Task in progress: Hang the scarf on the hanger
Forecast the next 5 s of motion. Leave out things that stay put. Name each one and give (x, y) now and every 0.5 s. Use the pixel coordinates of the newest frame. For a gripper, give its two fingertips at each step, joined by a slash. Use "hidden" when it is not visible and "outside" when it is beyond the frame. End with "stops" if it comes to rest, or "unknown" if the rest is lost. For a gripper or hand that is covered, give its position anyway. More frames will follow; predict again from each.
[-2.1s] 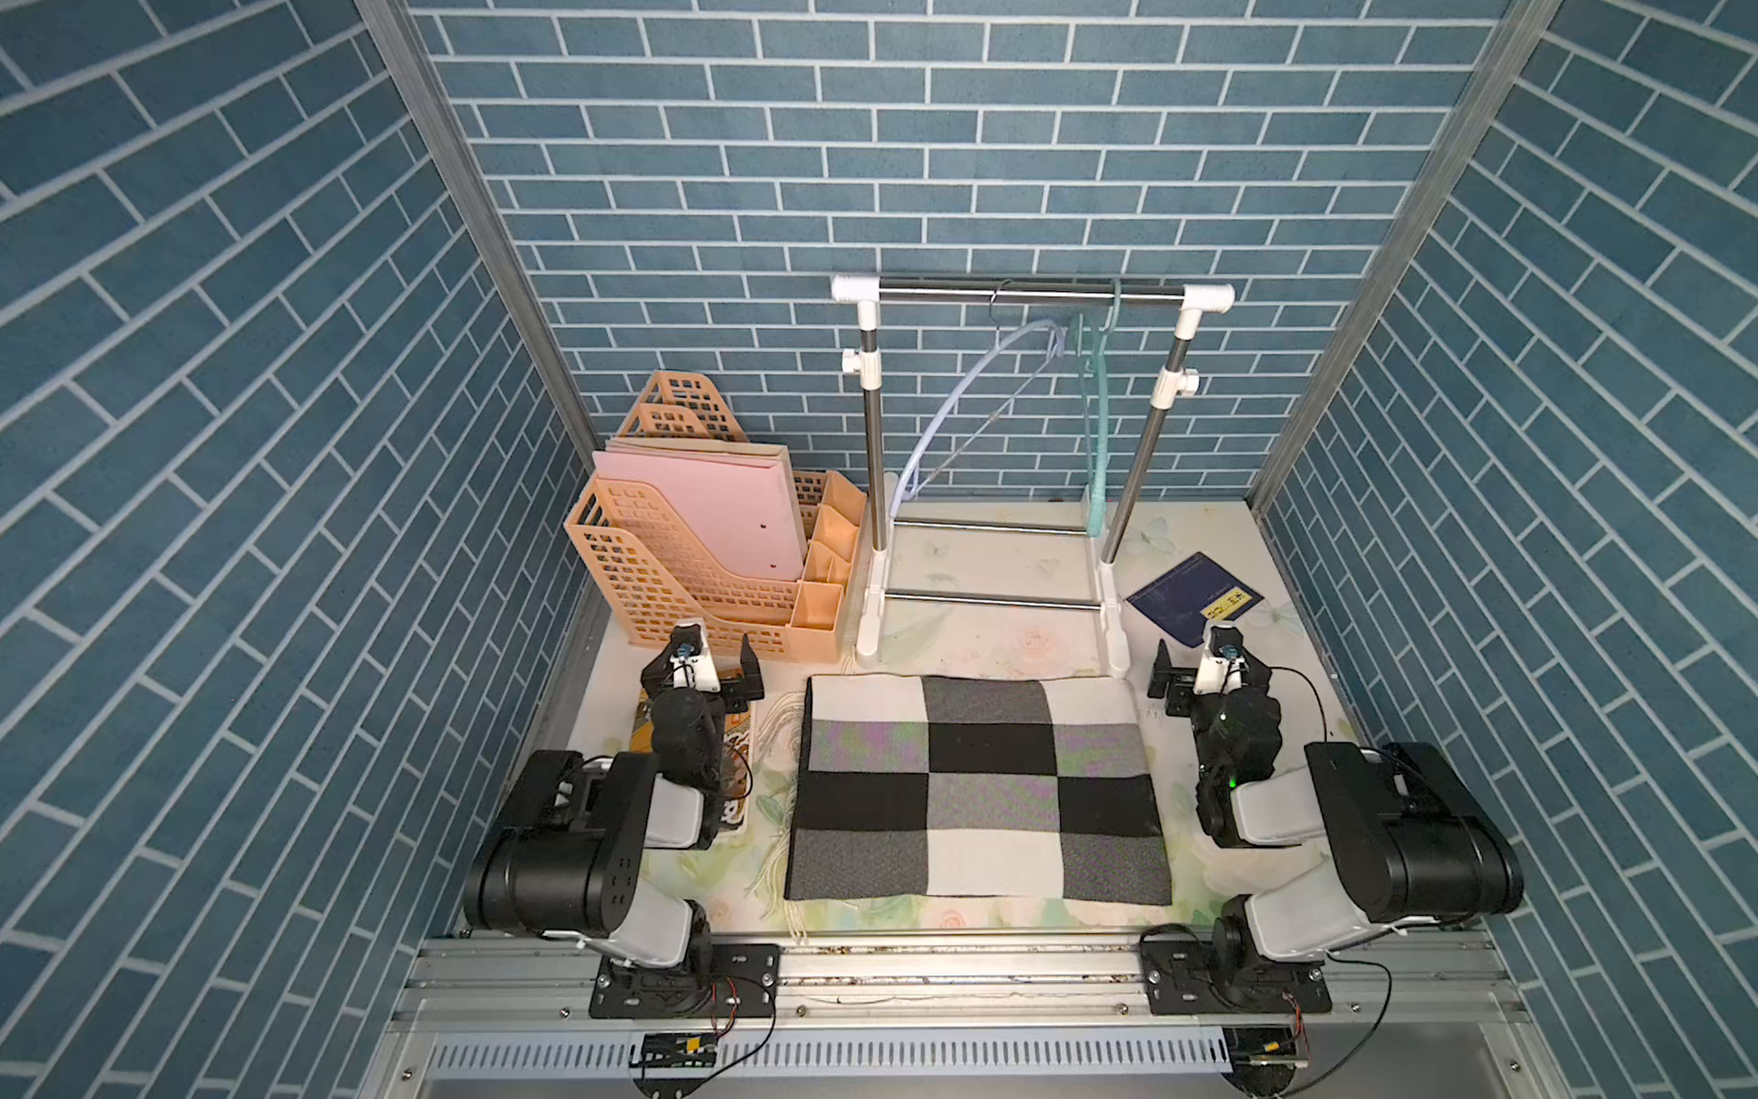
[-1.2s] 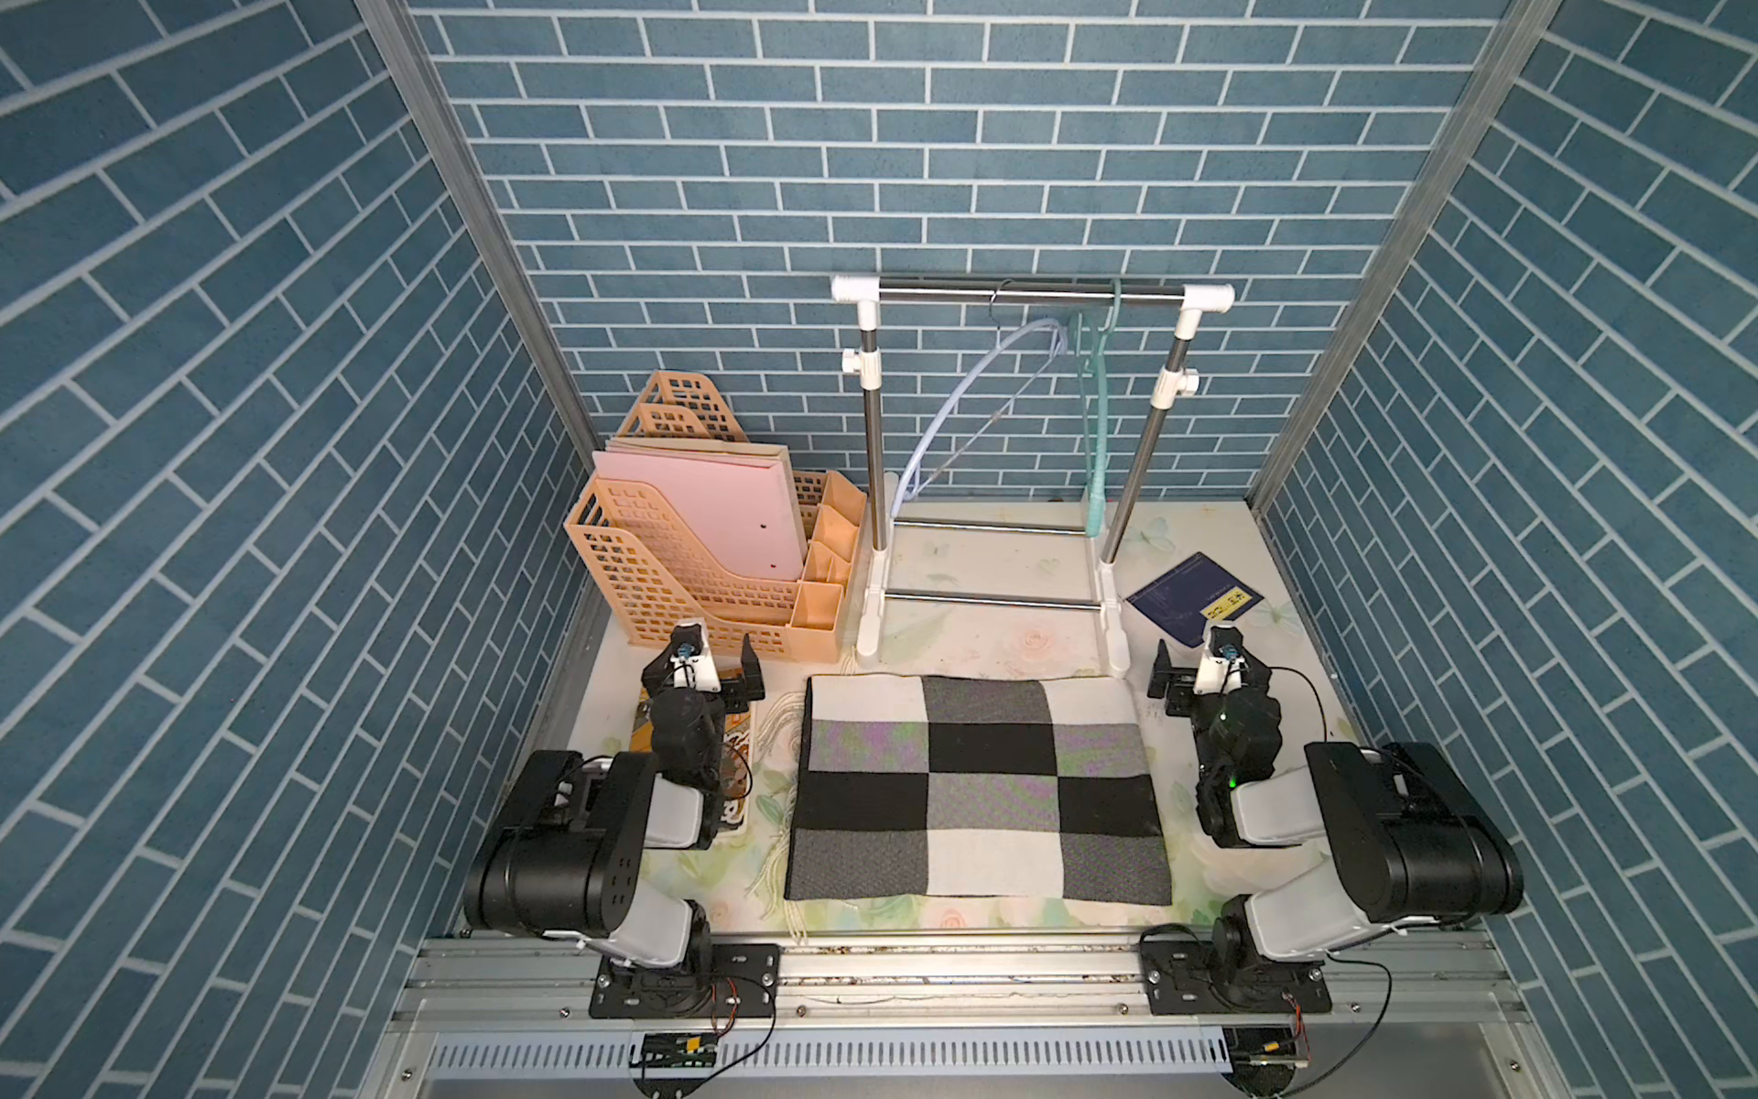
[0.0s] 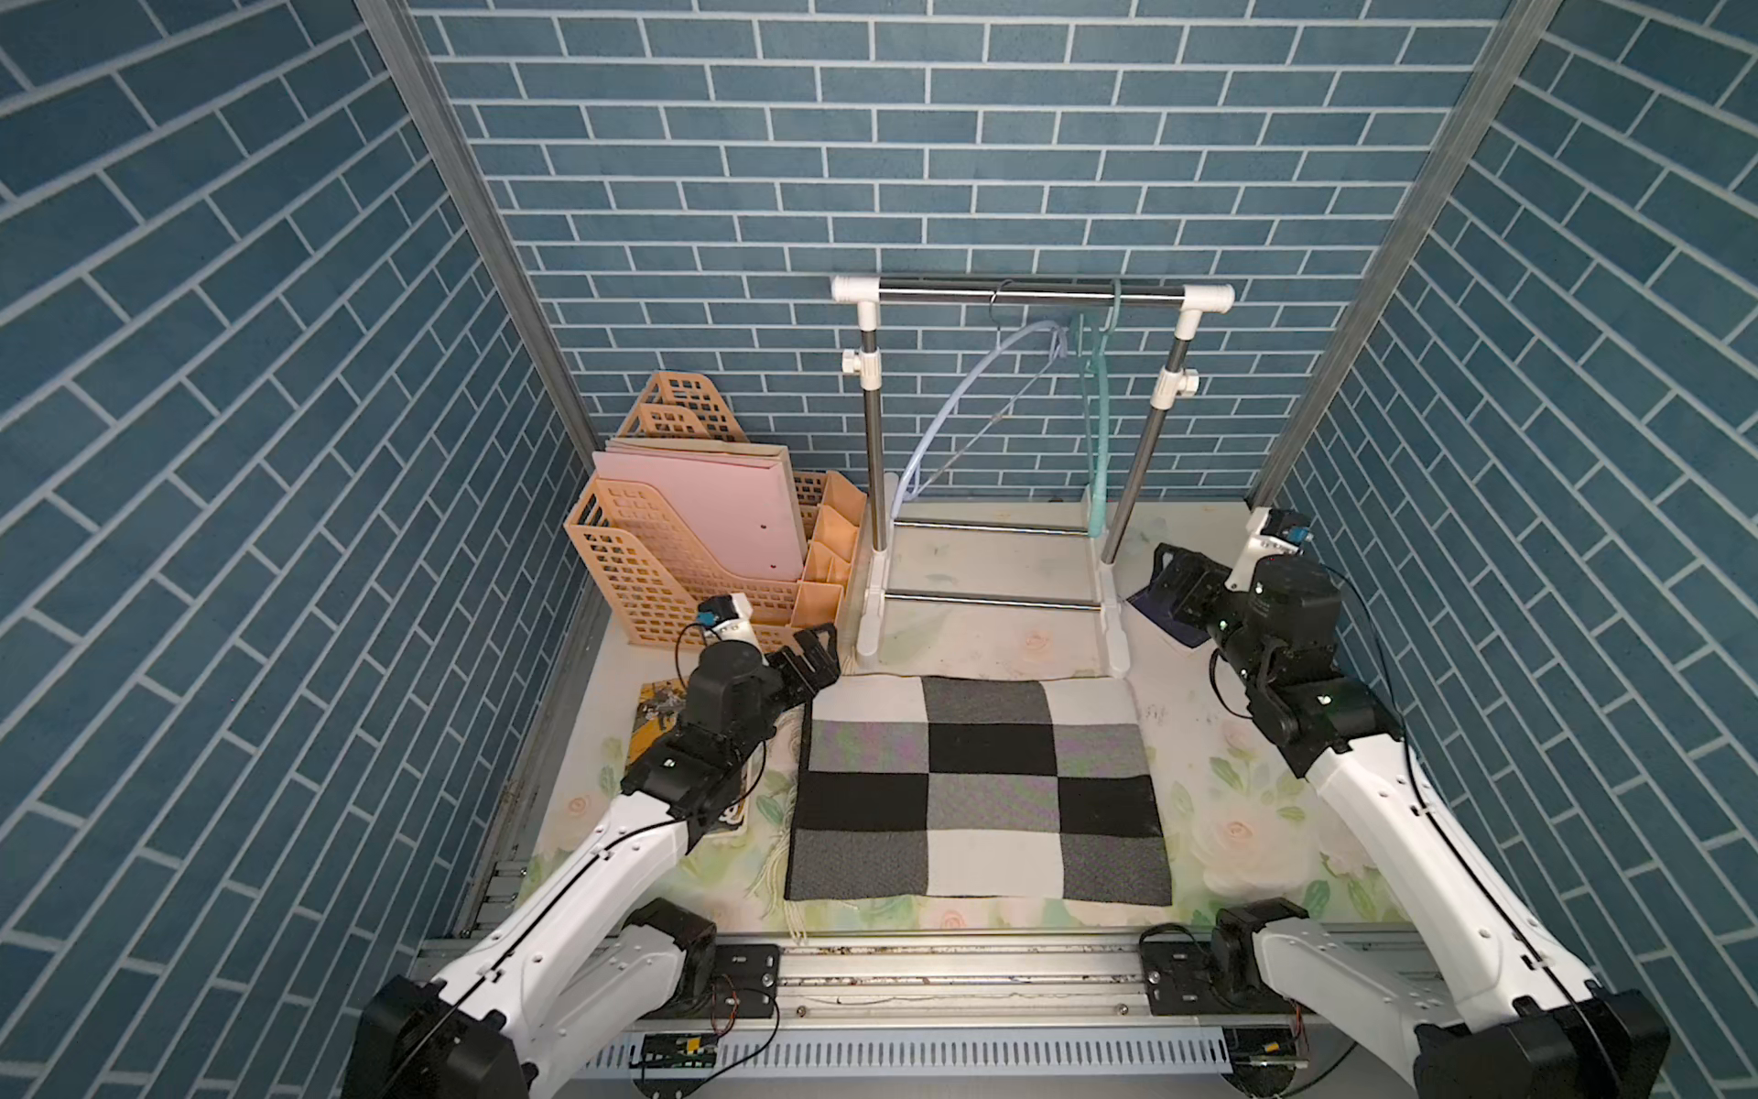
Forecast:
light blue hanger: (978, 407) (978, 407) (978, 407) (978, 407) (983, 406) (982, 405) (977, 405) (970, 411) (948, 473) (988, 671) (982, 713)
robot's left gripper: (777, 654)/(831, 627) (851, 693)/(913, 685) (850, 600)/(921, 600) (909, 465)/(975, 487) (942, 414)/(995, 439) (970, 432)/(984, 439) (968, 422)/(976, 426) (954, 432)/(962, 436) (920, 528)/(929, 532) (964, 740)/(973, 744) (977, 794)/(985, 796)
robot's right gripper: (1159, 548)/(1222, 575) (1095, 452)/(1163, 471) (1066, 431)/(1135, 447) (1069, 450)/(1140, 464) (1090, 475)/(1164, 488) (1090, 479)/(1164, 492) (1094, 479)/(1169, 492) (1108, 478)/(1185, 493) (1104, 543)/(1173, 549) (1078, 659)/(1122, 654) (1042, 742)/(1063, 739)

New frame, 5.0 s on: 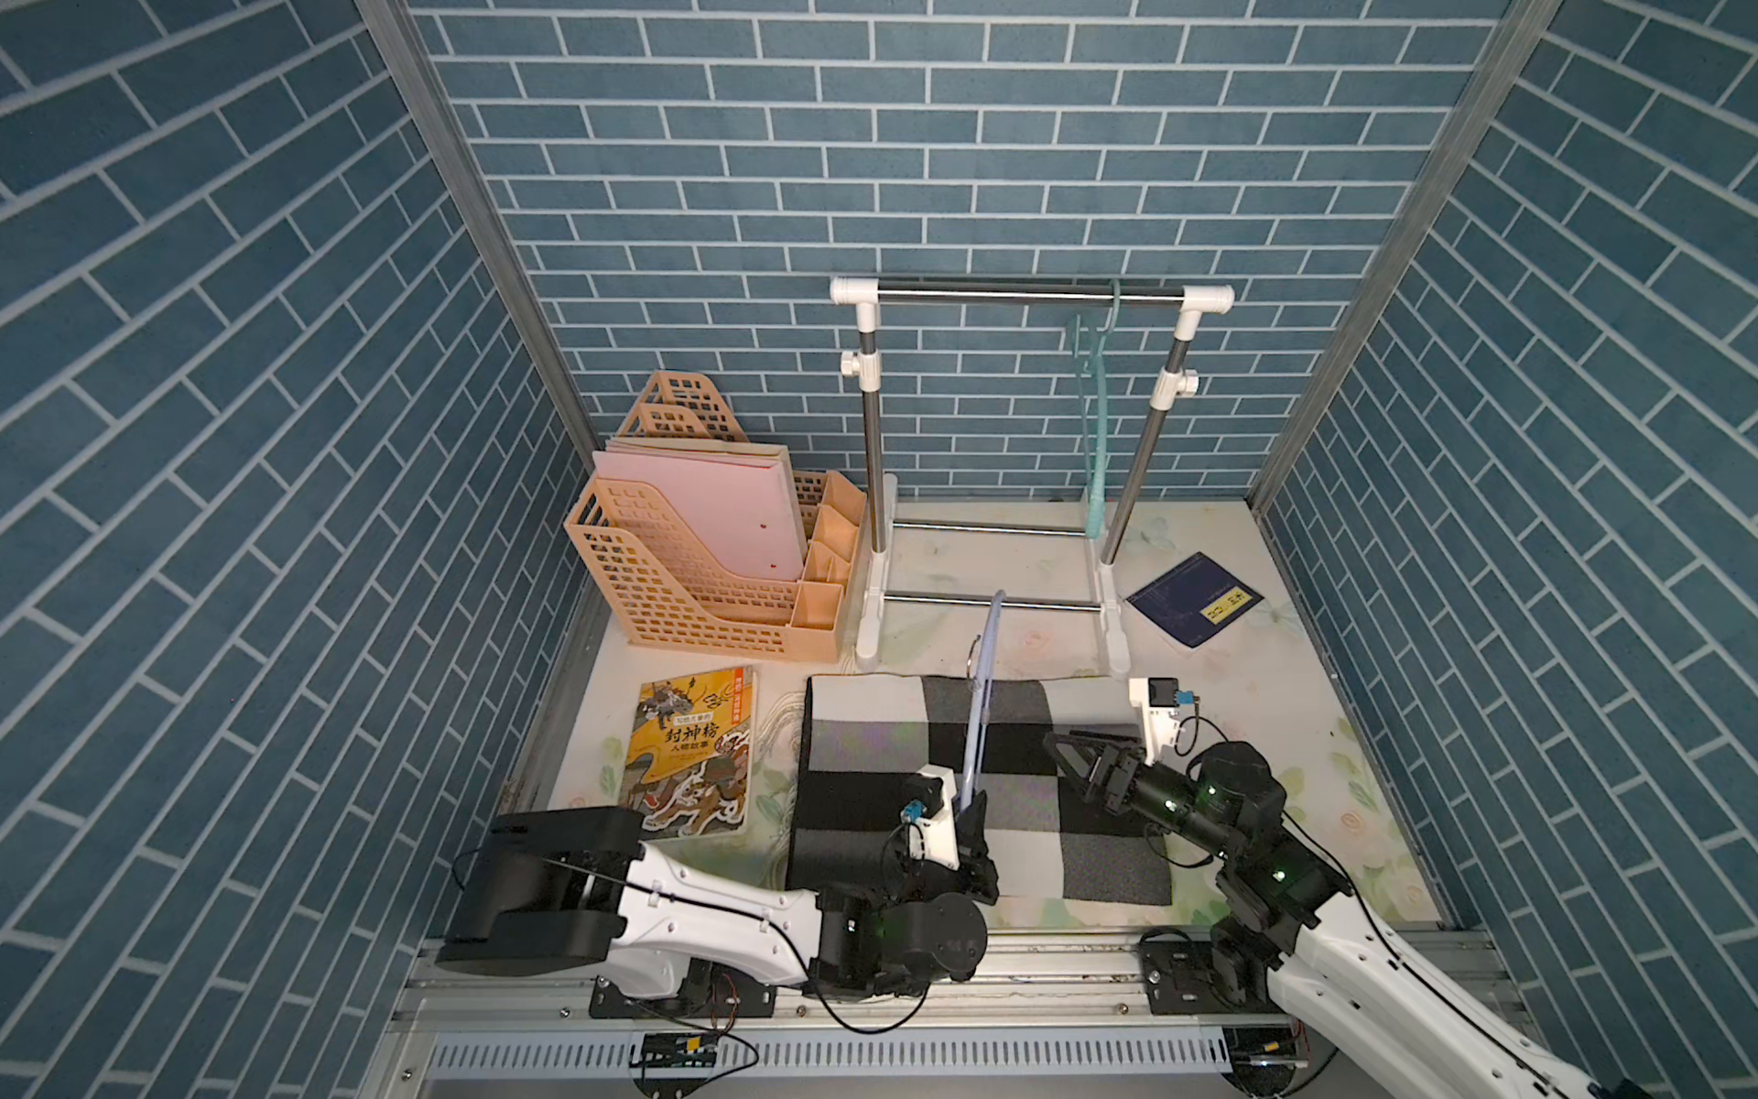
light blue hanger: (981, 712) (1000, 728) (1001, 728) (1000, 735) (999, 745) (997, 750) (1004, 758) (1010, 767) (1005, 770) (999, 779) (996, 783)
robot's left gripper: (976, 793)/(985, 795) (998, 806)/(1006, 809) (1000, 810)/(1009, 812) (965, 785)/(1046, 799) (940, 698)/(991, 697) (977, 698)/(995, 700) (976, 690)/(979, 690) (982, 693)/(985, 692) (970, 690)/(973, 690) (965, 703)/(968, 702) (962, 703)/(965, 702)
robot's right gripper: (1045, 740)/(1068, 737) (992, 737)/(1006, 732) (986, 722)/(990, 722) (982, 723)/(983, 723) (979, 722)/(981, 723) (979, 722)/(981, 723) (982, 719)/(1019, 727) (1103, 725)/(1156, 747) (1137, 771)/(1171, 789) (1131, 775)/(1158, 788) (1140, 773)/(1142, 774)

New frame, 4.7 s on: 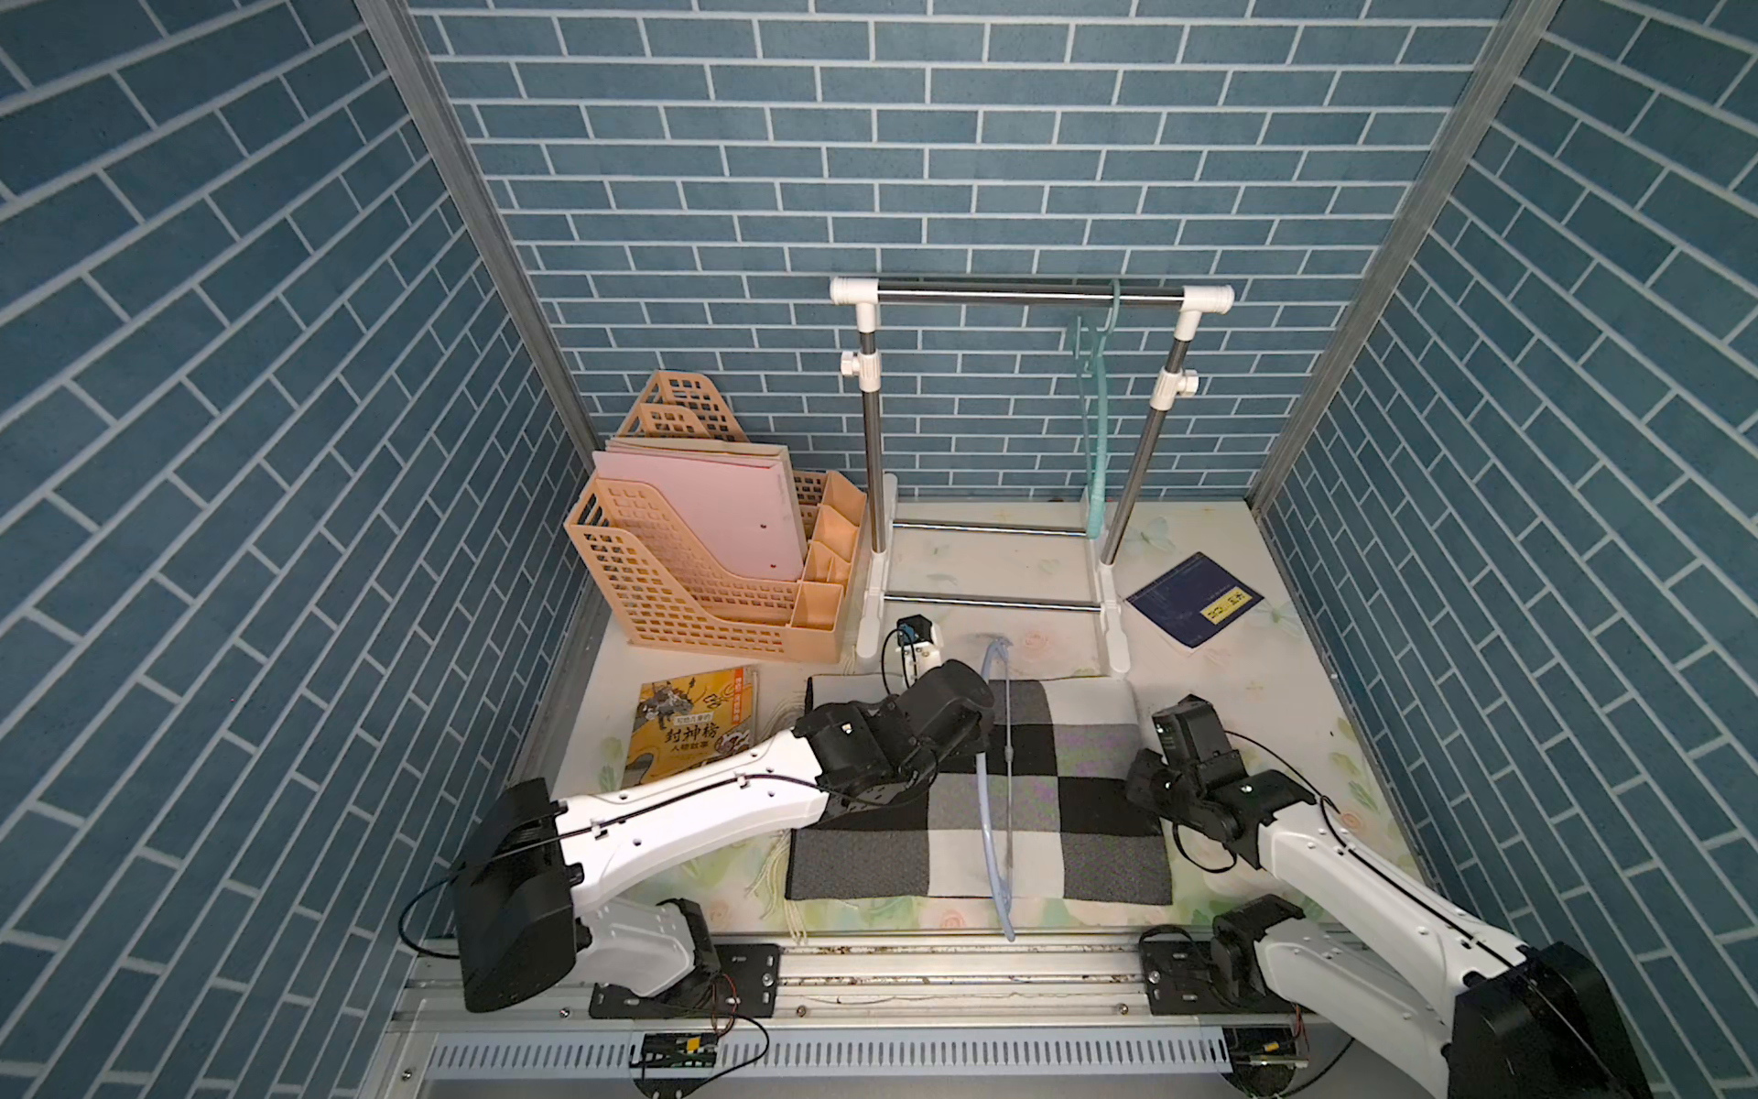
light blue hanger: (997, 783) (995, 783) (985, 783) (983, 786) (980, 793) (980, 797) (989, 790) (998, 788) (1014, 789) (1041, 786) (1047, 786)
black and grey checkered scarf: (978, 789) (975, 786) (942, 784) (919, 783) stops
robot's left gripper: (964, 703)/(967, 702) (961, 702)/(964, 702) (947, 709)/(950, 709) (945, 711)/(948, 710) (951, 715)/(953, 715) (943, 718)/(945, 718) (940, 720)/(942, 719) (974, 708)/(977, 708) (972, 711)/(994, 708) (958, 706)/(1029, 701) (894, 726)/(948, 719)
robot's right gripper: (1132, 779)/(1145, 784) (1130, 750)/(1132, 751) (1016, 739)/(1017, 739) (967, 745)/(969, 746) (943, 727)/(944, 727) (940, 750)/(969, 762) (996, 740)/(1033, 742) (971, 766)/(1019, 760) (984, 751)/(1027, 750) (1031, 755)/(1068, 759) (1034, 758)/(1043, 759)

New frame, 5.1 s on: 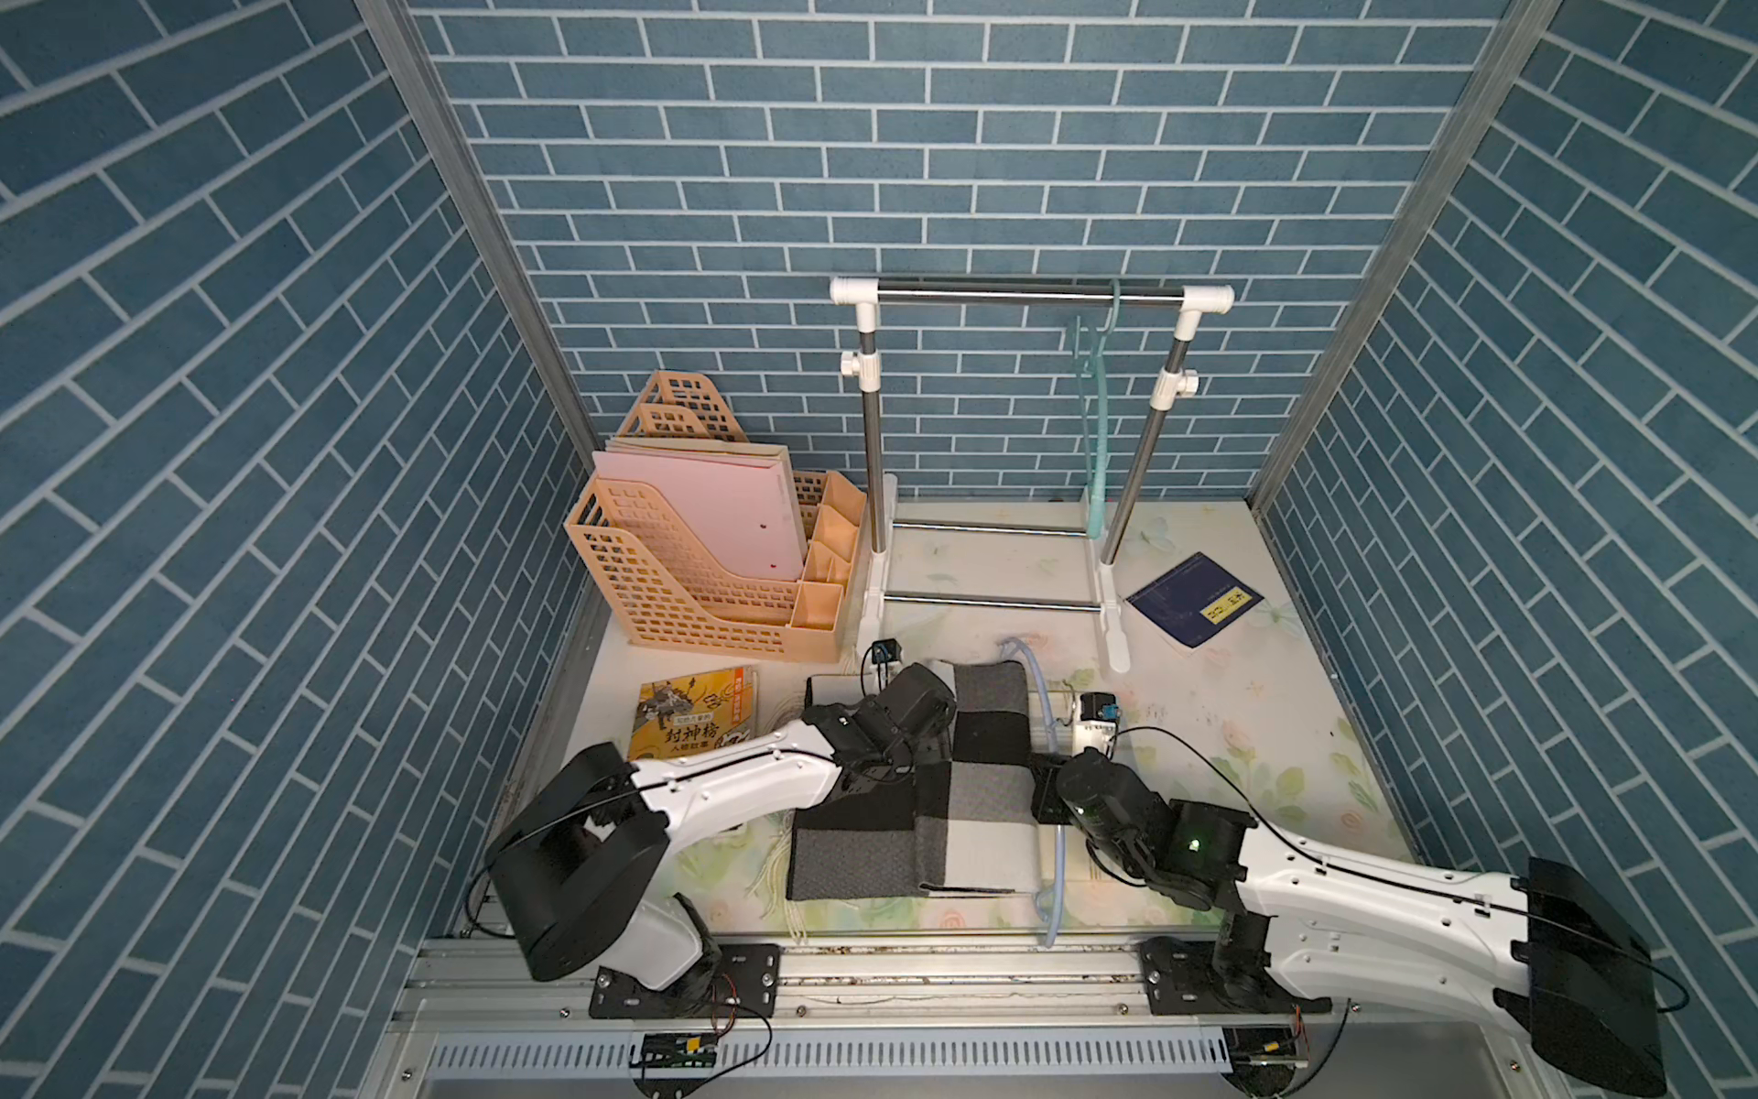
light blue hanger: (1047, 786) (1047, 786) (1038, 780) (1011, 778) stops
robot's left gripper: (893, 731)/(943, 726) (932, 740)/(937, 740) (896, 725)/(899, 724) (824, 725)/(826, 724) (784, 750)/(831, 738) (834, 827)/(883, 819) (851, 846)/(853, 846) (801, 813)/(804, 812) (785, 839)/(788, 838) (772, 795)/(826, 770) (807, 728)/(850, 712)
robot's right gripper: (1033, 758)/(1039, 759) (1031, 758)/(1038, 759) (1026, 751)/(1033, 751) (1002, 745)/(1009, 745) stops

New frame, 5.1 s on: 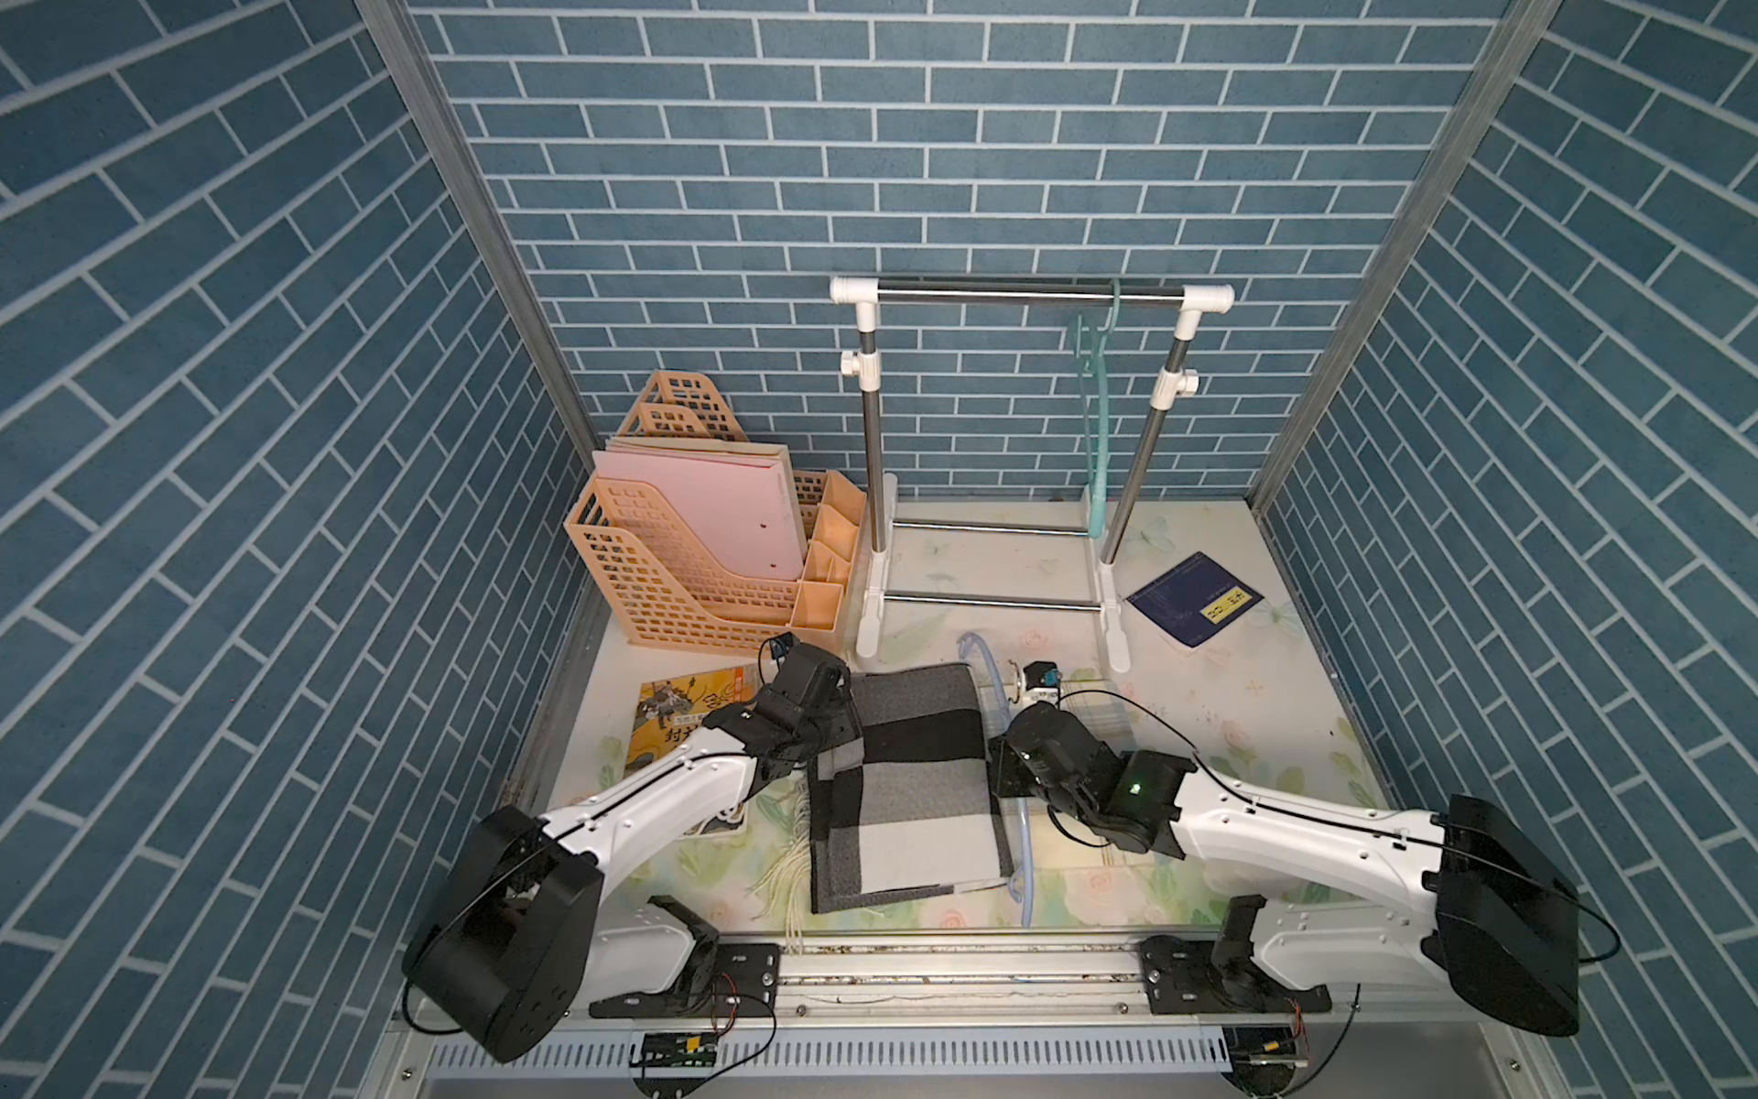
robot's left gripper: (813, 726)/(854, 711) (829, 726)/(856, 717) (836, 701)/(839, 700) (800, 704)/(802, 703) (794, 706)/(796, 704) (771, 716)/(818, 695) (830, 843)/(877, 835) (840, 896)/(881, 890) (833, 883)/(835, 882) (785, 874)/(846, 857) (861, 725)/(917, 701)

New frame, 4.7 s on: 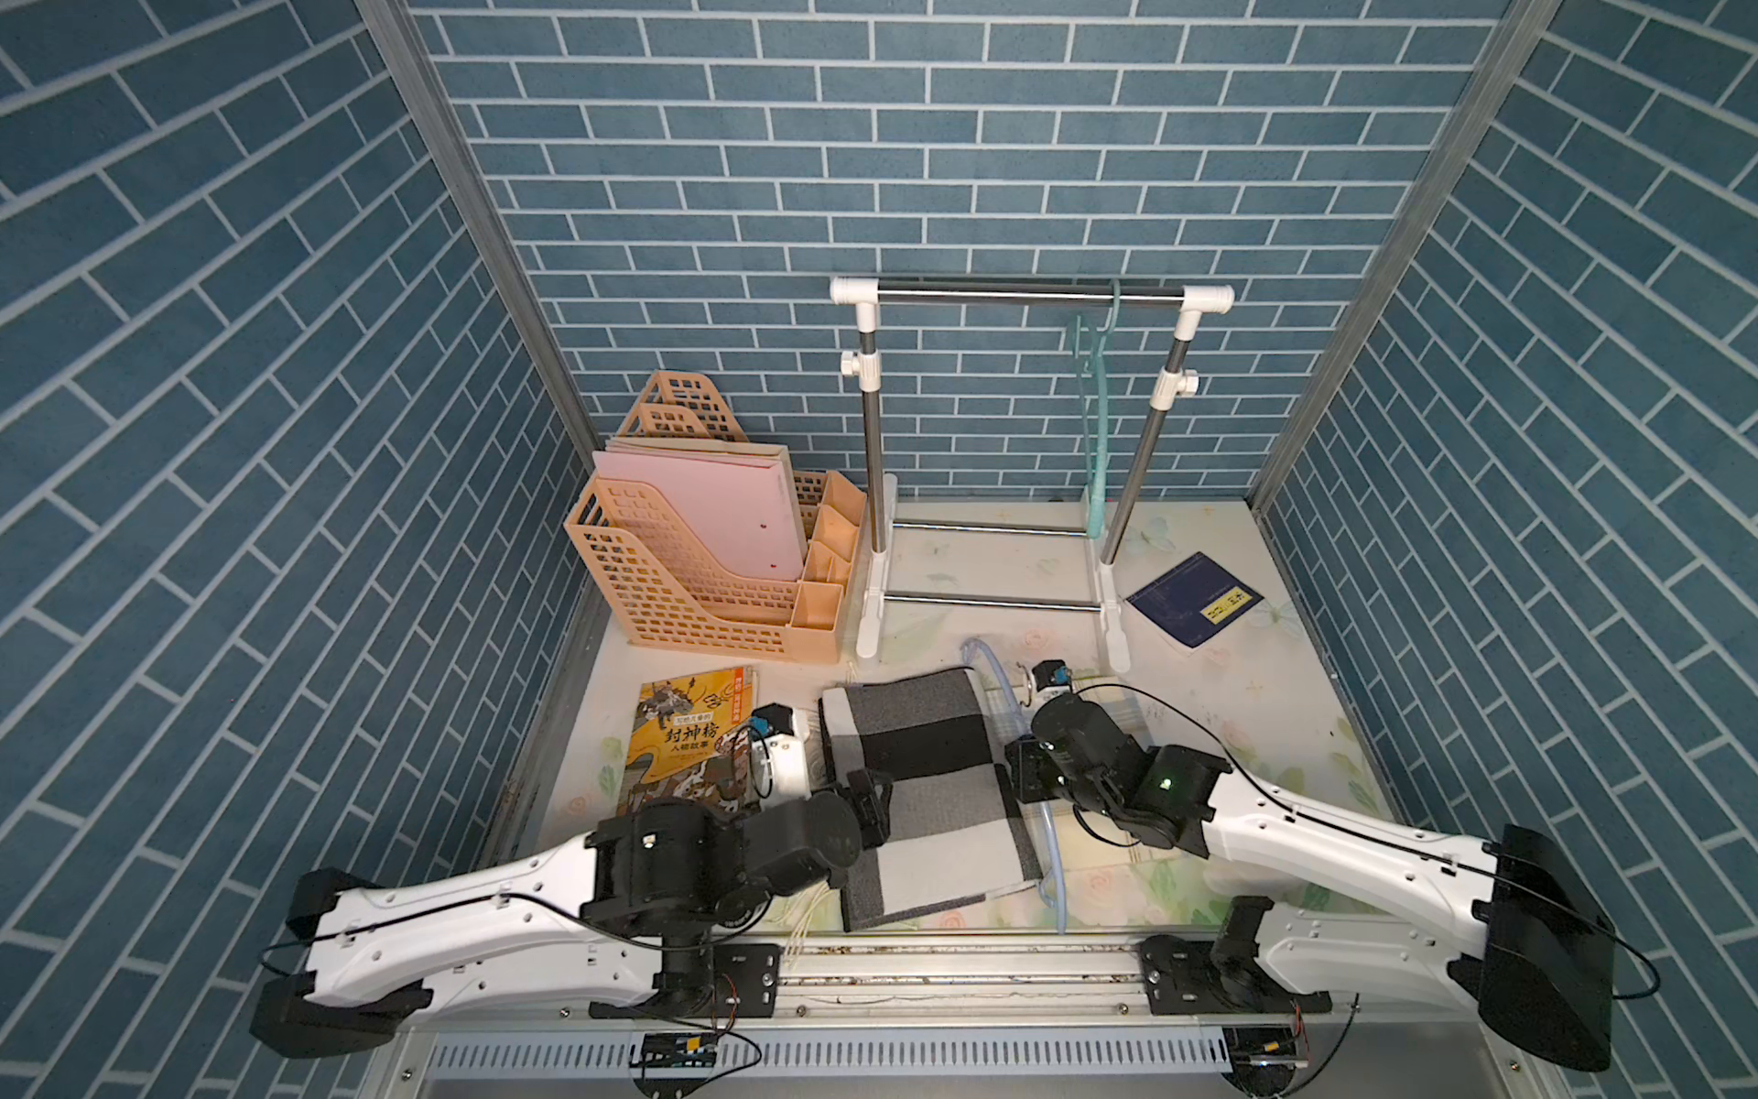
light blue hanger: (1027, 778) (1020, 767) (1013, 750) (1007, 718) (1000, 686) (992, 673) (992, 626) (996, 620) (1002, 598) (1008, 575) (1011, 530)
black and grey checkered scarf: (928, 797) (934, 800) (937, 798) (940, 780) (947, 751) (951, 743) (968, 714) (971, 704) (976, 674) (981, 645) (986, 599)
robot's left gripper: (818, 803)/(889, 786) (906, 708)/(953, 681) (986, 687)/(1009, 670) (1008, 651)/(1012, 648) (1010, 624)/(1013, 621) (1005, 603)/(1008, 599) (1007, 559)/(1010, 555) (1006, 557)/(1008, 553) (992, 558)/(1002, 539) (929, 566)/(952, 537) (802, 596)/(830, 569)
robot's right gripper: (1007, 750)/(1014, 750) (999, 751)/(1005, 748) (999, 745)/(1005, 742) (997, 723)/(1003, 719) (993, 695)/(1018, 682) (1035, 702)/(1083, 668) (1049, 757)/(1088, 729) (1049, 739)/(1060, 731) (1054, 725)/(1060, 721) (1056, 703)/(1063, 699) (1030, 583)/(1039, 582)

